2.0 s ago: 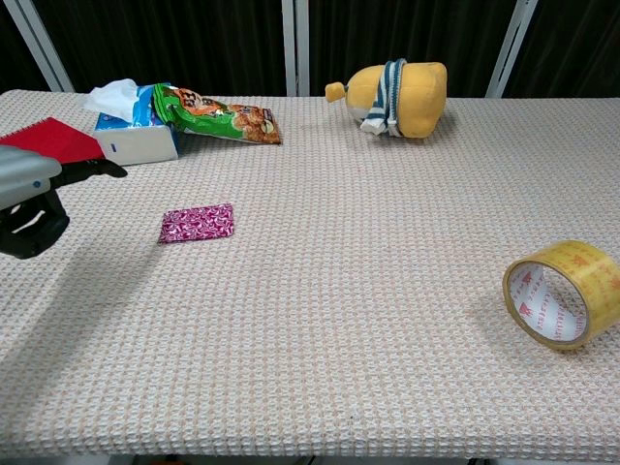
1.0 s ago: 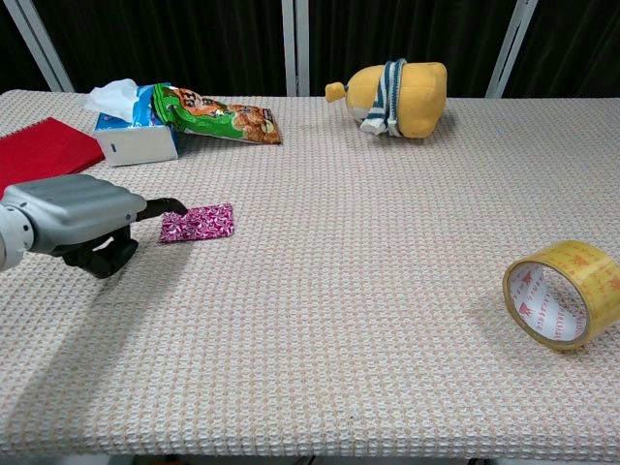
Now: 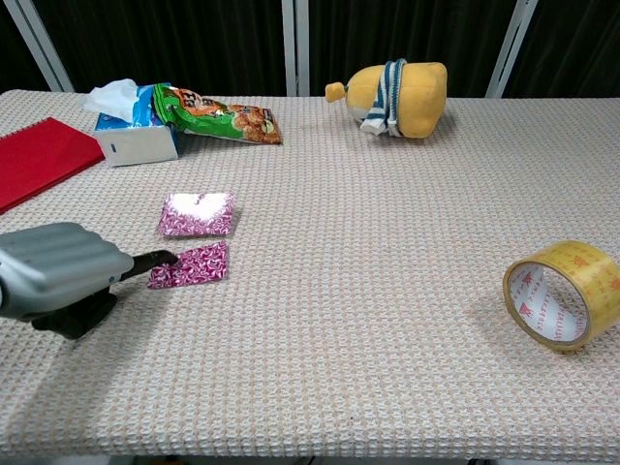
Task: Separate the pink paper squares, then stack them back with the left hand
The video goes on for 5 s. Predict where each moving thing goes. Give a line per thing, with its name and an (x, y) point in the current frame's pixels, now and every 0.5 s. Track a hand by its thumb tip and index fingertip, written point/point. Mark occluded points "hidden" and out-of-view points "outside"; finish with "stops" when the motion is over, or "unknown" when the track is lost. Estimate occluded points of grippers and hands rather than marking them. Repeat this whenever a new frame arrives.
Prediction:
pink patterned paper square: (189, 265) (199, 287) stops
pink patterned paper square: (197, 213) (203, 215) (204, 215) (202, 217) (168, 221) (119, 224) (103, 225) stops
left robot hand: (113, 298)/(176, 261) (117, 278)/(182, 240) (145, 242)/(199, 209) (154, 241)/(204, 213) (119, 245)/(172, 217) (65, 249)/(121, 221) (62, 230)/(115, 196) (152, 230)/(195, 161) (180, 232)/(222, 174) (177, 238)/(216, 192) (183, 238)/(215, 201)

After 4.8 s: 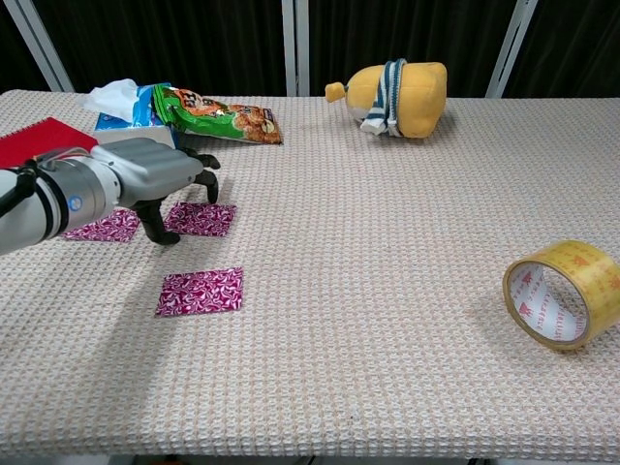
pink patterned paper square: (199, 219) (207, 219) (176, 242) (153, 274) (177, 281) (196, 287) (198, 289) (203, 289) (200, 284) (203, 291) (203, 291)
left robot hand: (178, 238)/(213, 201) (190, 238)/(219, 201) (159, 265)/(190, 223) (136, 301)/(170, 255) (163, 307)/(191, 260) (184, 312)/(207, 264) (190, 316)/(208, 267) (200, 317)/(212, 268) (197, 311)/(209, 264) (194, 313)/(208, 263) (112, 265)/(141, 211)

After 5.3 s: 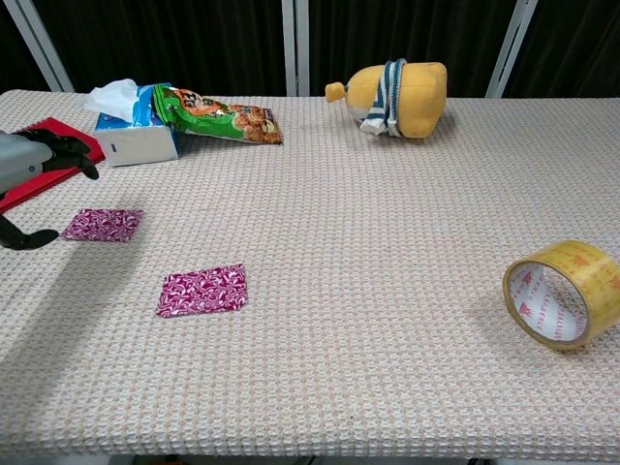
pink patterned paper square: (103, 225) (103, 225) (103, 225) (104, 226) (105, 228) (109, 228) (115, 230) (166, 268) (181, 257) (193, 273) (202, 284)
left robot hand: (57, 233)/(96, 177) (68, 240)/(110, 190) (78, 248)/(118, 199) (83, 248)/(118, 209) (91, 245)/(119, 211) (93, 244)/(120, 210) (98, 249)/(122, 211) (150, 290)/(167, 250) (180, 277)/(171, 247) (193, 291)/(186, 261) (202, 304)/(199, 270)

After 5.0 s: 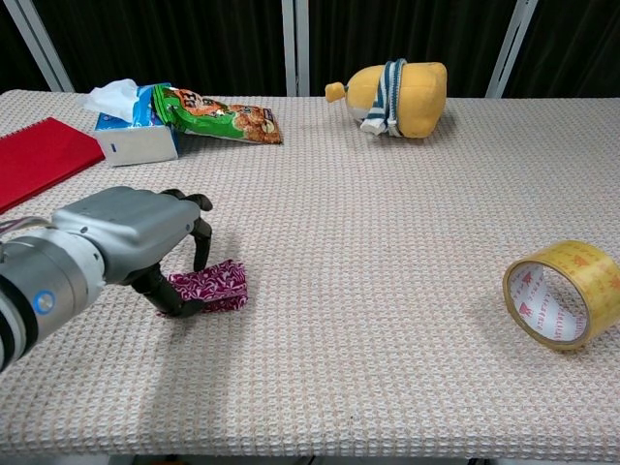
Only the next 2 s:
left robot hand: (202, 304)/(199, 270) (200, 301)/(198, 267) (195, 307)/(204, 261) (185, 289)/(204, 223) (154, 206)/(181, 108)

